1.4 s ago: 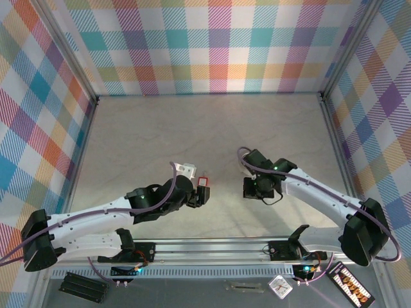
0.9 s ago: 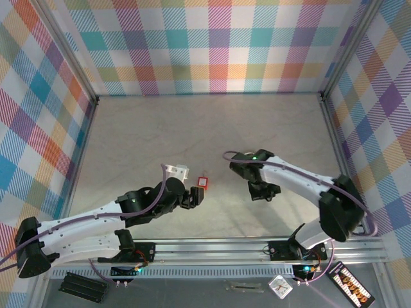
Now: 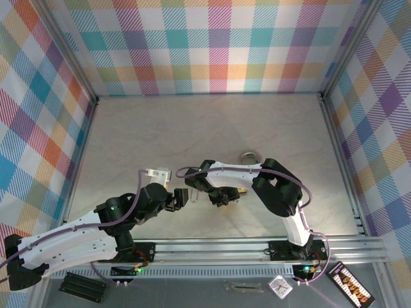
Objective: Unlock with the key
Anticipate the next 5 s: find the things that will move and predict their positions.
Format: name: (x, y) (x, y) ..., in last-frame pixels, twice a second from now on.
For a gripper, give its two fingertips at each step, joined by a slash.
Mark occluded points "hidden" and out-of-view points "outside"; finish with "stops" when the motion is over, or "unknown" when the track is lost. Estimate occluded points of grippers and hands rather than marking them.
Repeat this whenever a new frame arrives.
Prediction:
robot's left gripper: (168, 186)/(185, 189) (159, 183)/(177, 186) (155, 183)/(173, 185) (153, 183)/(171, 186) (151, 184)/(169, 186) (151, 184)/(169, 186) (150, 184)/(169, 186) (141, 178)/(166, 180) (117, 161)/(141, 154) (126, 158)/(148, 155) (129, 151)/(150, 149)
robot's right gripper: (227, 201)/(236, 198) (223, 194)/(235, 192) (226, 197)/(228, 197) (226, 198)/(228, 198) (227, 191)/(231, 191) (232, 199)/(235, 199) (228, 198)/(236, 198) (245, 170)/(267, 174) (282, 163)/(304, 169) (273, 155)/(295, 156) (276, 145)/(297, 147)

